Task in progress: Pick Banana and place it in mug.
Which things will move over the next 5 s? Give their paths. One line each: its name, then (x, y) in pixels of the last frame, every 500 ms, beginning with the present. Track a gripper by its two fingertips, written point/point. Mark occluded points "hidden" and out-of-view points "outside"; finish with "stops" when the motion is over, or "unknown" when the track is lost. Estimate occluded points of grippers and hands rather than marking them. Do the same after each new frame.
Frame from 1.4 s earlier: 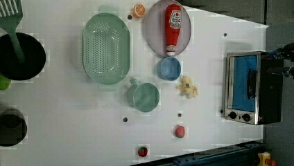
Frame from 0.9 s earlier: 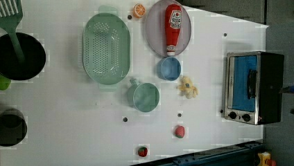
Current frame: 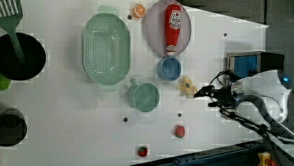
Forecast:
yellow plush peeled banana: (188, 88) (188, 88) (188, 88) (191, 88) (201, 89) (210, 92) (192, 94) (175, 97) (159, 99) (148, 97) (145, 97)
black robot gripper: (193, 96)/(208, 105) (184, 90)/(196, 94) (182, 86)/(189, 88) (186, 86)/(191, 87) (197, 86)/(201, 88) (205, 88)/(208, 90) (188, 91)/(191, 93) (170, 93)/(174, 95) (158, 94)/(164, 98) (156, 91)/(171, 100) (187, 75)/(202, 90)

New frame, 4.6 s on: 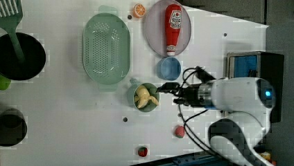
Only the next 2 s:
black robot gripper: (156, 90)/(173, 101) (205, 72)/(219, 88) (261, 67)/(269, 88) outside (281, 78)/(291, 96)

